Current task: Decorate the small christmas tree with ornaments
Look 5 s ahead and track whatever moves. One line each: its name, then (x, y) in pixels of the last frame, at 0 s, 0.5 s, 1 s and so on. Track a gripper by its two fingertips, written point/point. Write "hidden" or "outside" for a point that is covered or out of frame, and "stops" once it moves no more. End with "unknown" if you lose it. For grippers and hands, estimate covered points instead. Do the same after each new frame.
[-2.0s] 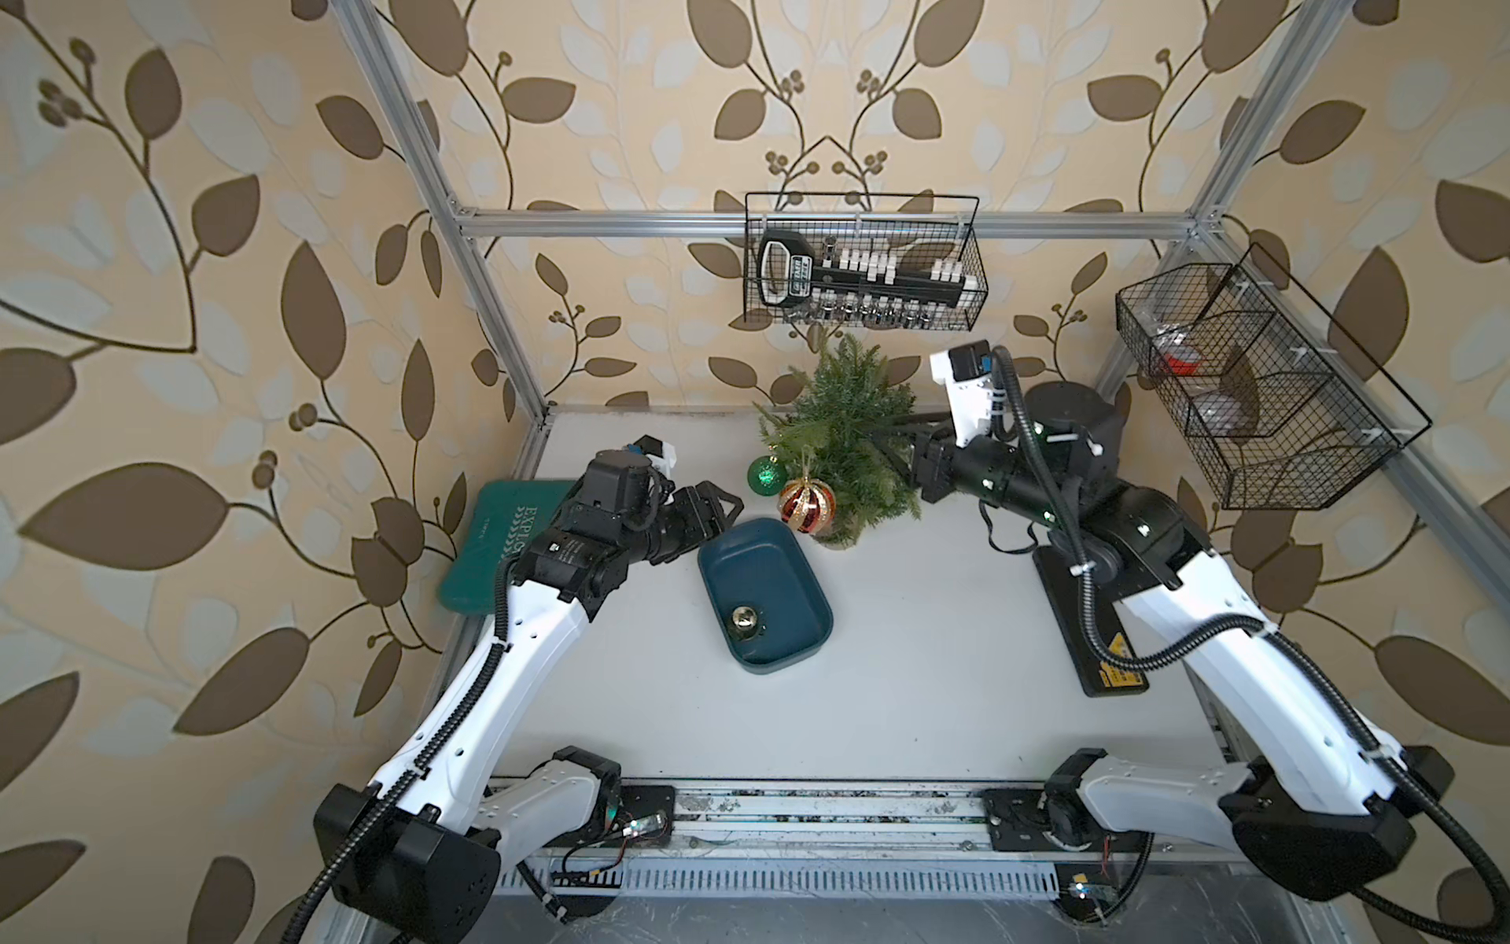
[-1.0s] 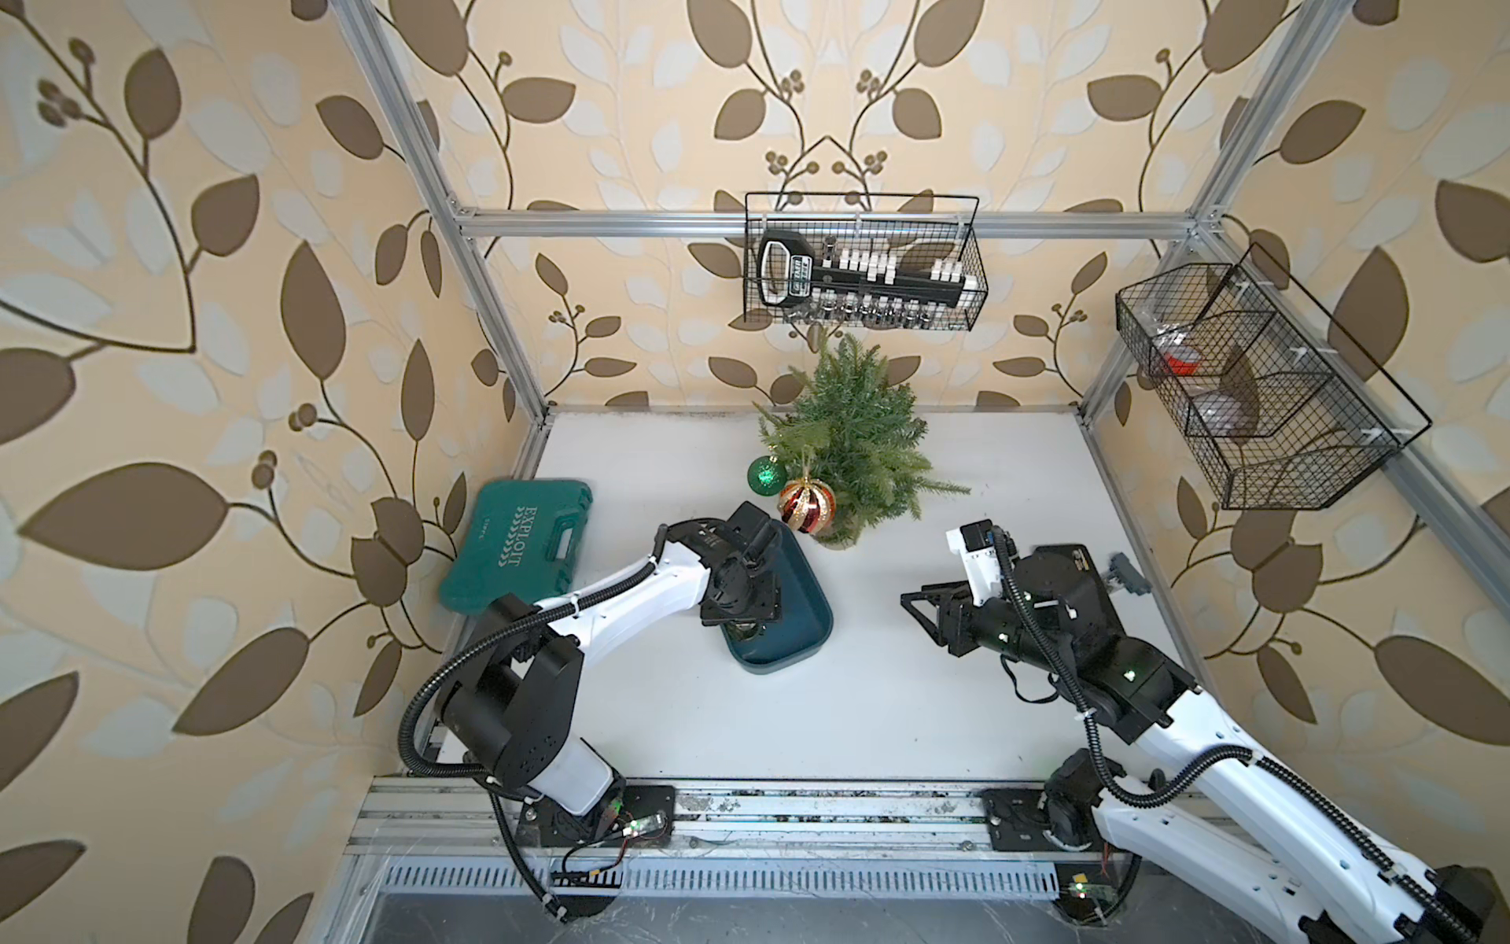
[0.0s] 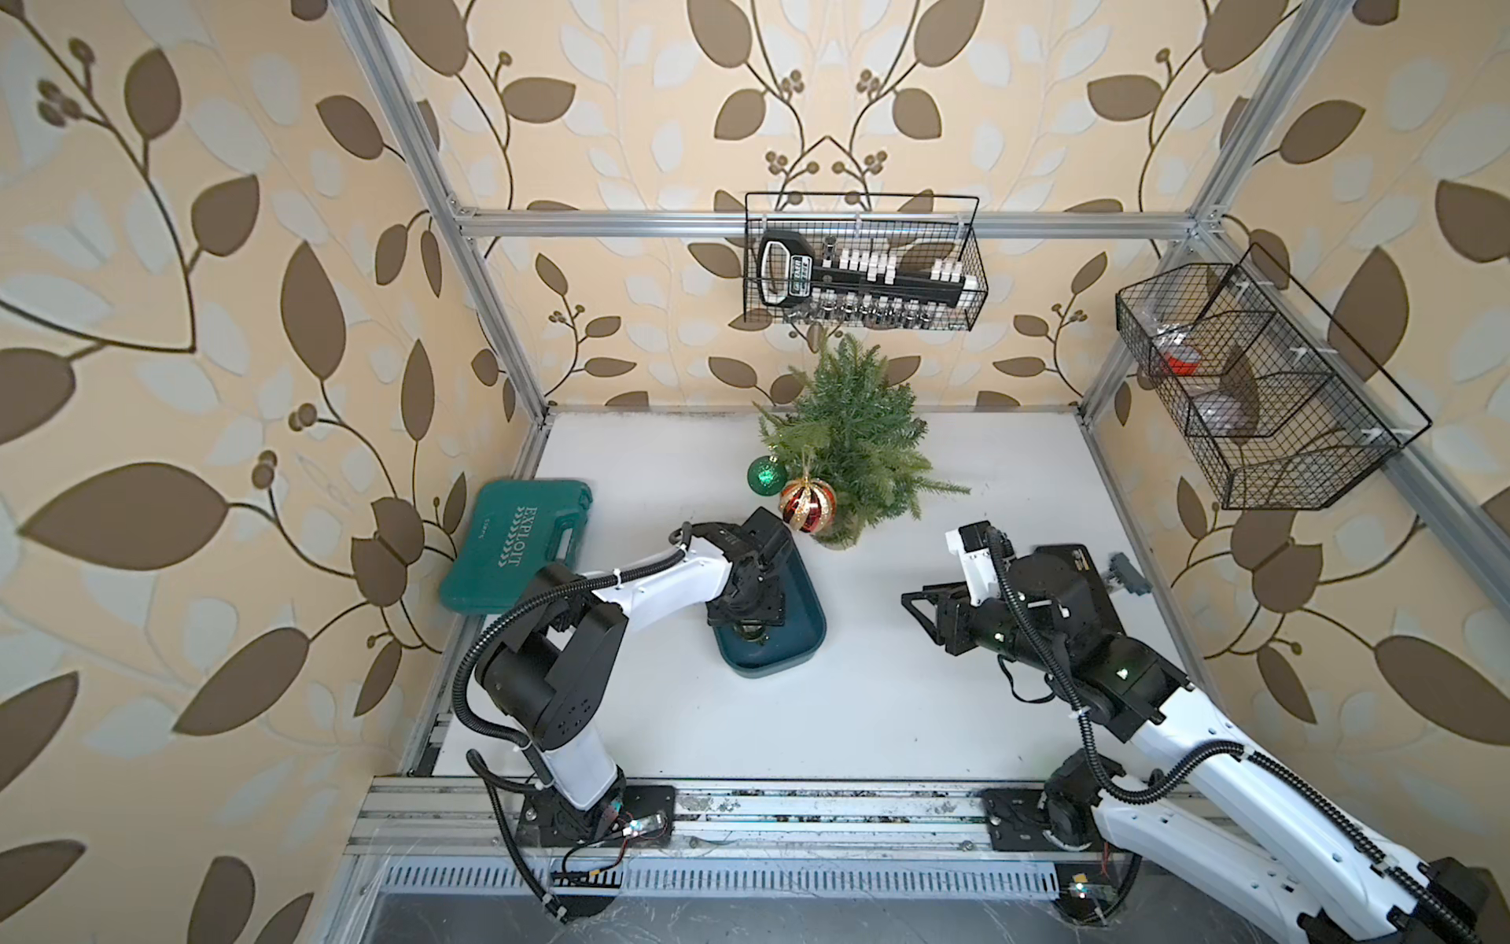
small gold ball ornament: (750, 625) hidden hidden hidden hidden (796, 483) (862, 442) hidden hidden hidden hidden
robot's left gripper: (734, 617)/(776, 618) (720, 623)/(762, 625) (720, 631)/(754, 633) (714, 605)/(749, 607) (719, 535)/(755, 536) (781, 482)/(817, 485) (847, 440)/(885, 446) (844, 384)/(884, 391) (829, 337)/(870, 345) (832, 322)/(873, 331) (831, 324)/(871, 333)
robot's right gripper: (903, 599)/(922, 593) (903, 600)/(921, 595) (904, 598)/(923, 593) (906, 597)/(924, 592) (898, 573)/(914, 566) (916, 525)/(930, 517) (956, 477)/(967, 475) (941, 457)/(950, 456) (946, 451)/(955, 450) stops

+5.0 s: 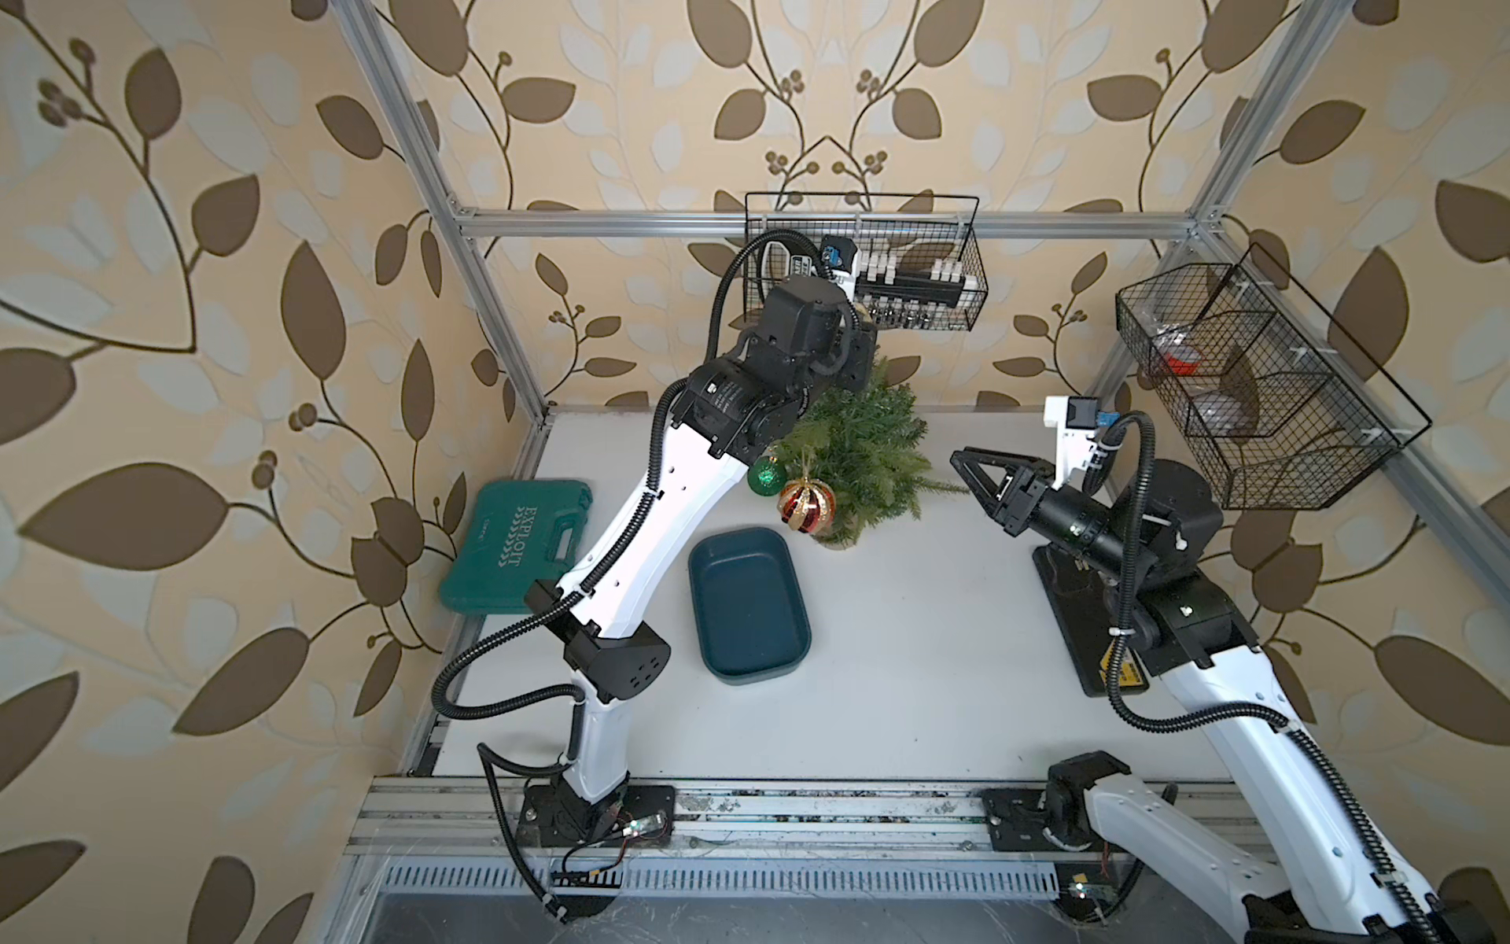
robot's left gripper: (831, 322)/(871, 331) (836, 340)/(874, 349) (837, 347)/(875, 356) (836, 343)/(874, 352) (839, 338)/(877, 346) (843, 341)/(880, 350) (856, 347)/(896, 358) (862, 351)/(904, 364) (867, 359)/(912, 373) (859, 370)/(907, 386) (840, 375)/(891, 391)
robot's right gripper: (954, 456)/(962, 453) (954, 456)/(962, 453) (950, 461)/(958, 459) (949, 461)/(957, 459) (949, 463)/(957, 461) (952, 464)/(960, 462) (951, 465)/(959, 463) (937, 458)/(945, 458) (906, 406)/(915, 406) (891, 403)/(901, 402) (894, 419)/(906, 418)

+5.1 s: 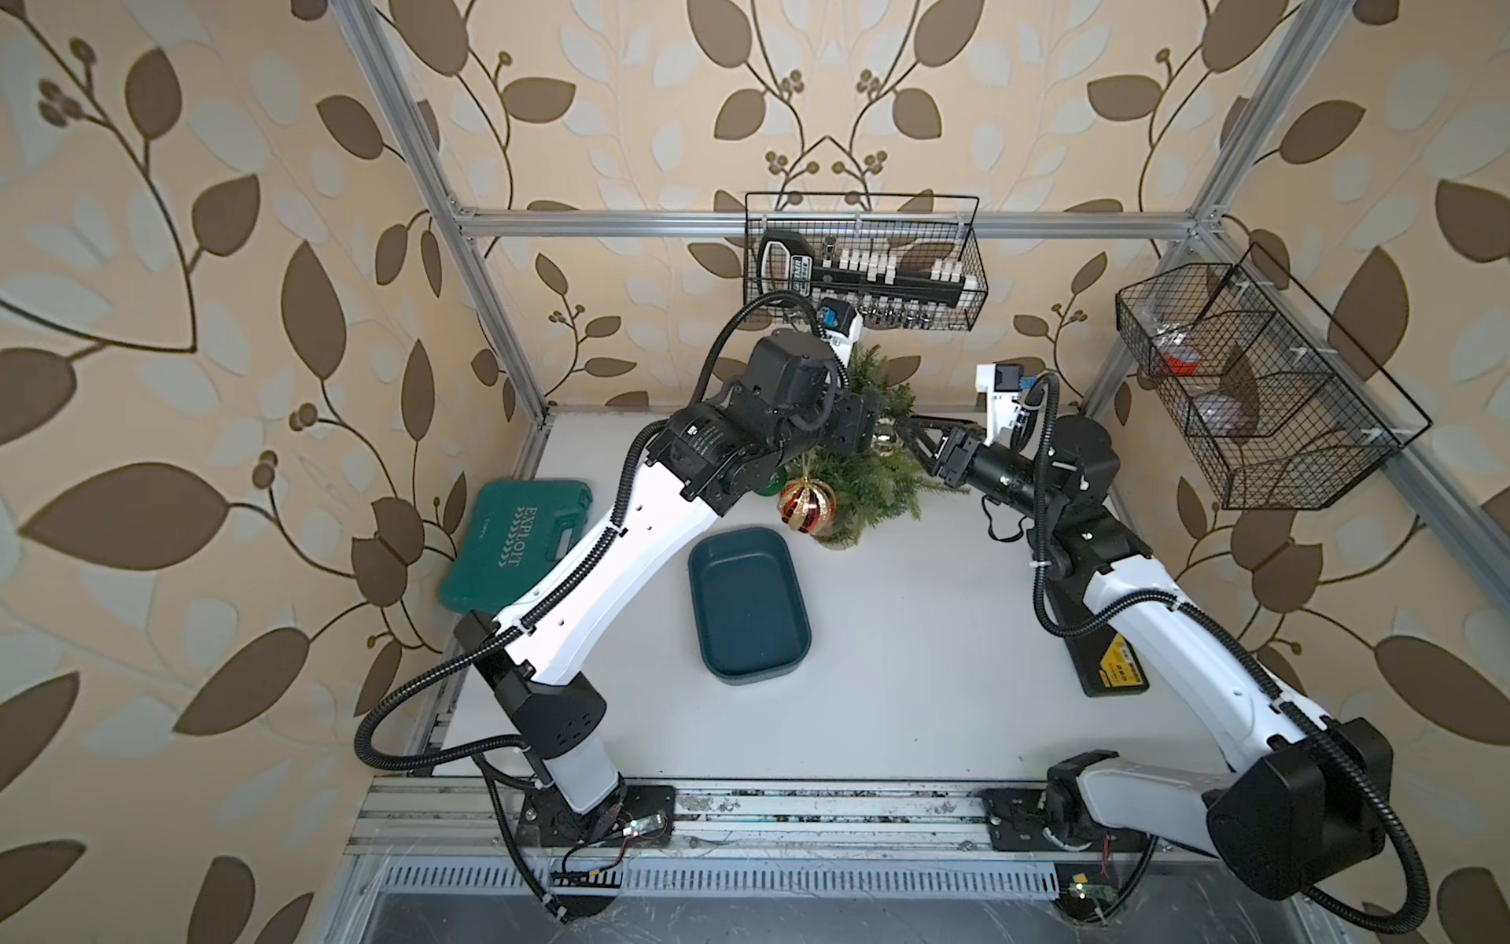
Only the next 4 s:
robot's left gripper: (831, 387)/(882, 403) (794, 423)/(846, 438) (762, 460)/(826, 477) (726, 509)/(794, 522) (671, 573)/(736, 565) (623, 589)/(682, 561) (581, 545)/(639, 527) (582, 572)/(638, 557) (597, 558)/(653, 548)
robot's right gripper: (897, 422)/(910, 421) (907, 439)/(920, 435) (906, 491)/(936, 480) (899, 536)/(928, 521) (905, 577)/(940, 568) (963, 542)/(1010, 564) (1012, 506)/(1072, 531) (1015, 526)/(1076, 543) (990, 540)/(1049, 549)

